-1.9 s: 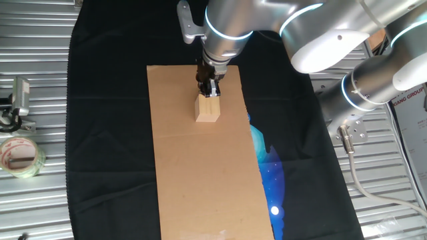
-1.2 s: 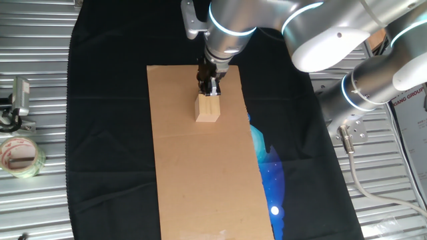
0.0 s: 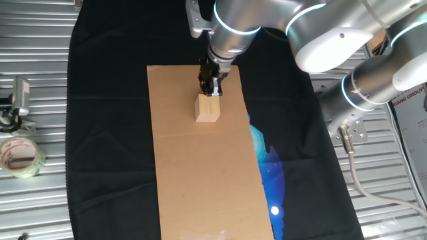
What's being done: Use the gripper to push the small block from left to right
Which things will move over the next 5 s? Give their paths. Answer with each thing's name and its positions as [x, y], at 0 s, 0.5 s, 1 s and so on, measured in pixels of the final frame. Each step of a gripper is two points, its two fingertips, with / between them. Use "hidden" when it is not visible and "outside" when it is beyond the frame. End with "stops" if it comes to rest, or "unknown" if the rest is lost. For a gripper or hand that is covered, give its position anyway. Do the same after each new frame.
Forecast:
gripper: [202, 93]/[202, 93] [203, 93]/[203, 93] [203, 93]/[203, 93] [203, 94]/[203, 94] [202, 96]/[202, 96] [202, 97]/[202, 97] [203, 98]/[203, 98] [203, 99]/[203, 99] [203, 102]/[203, 102] stops

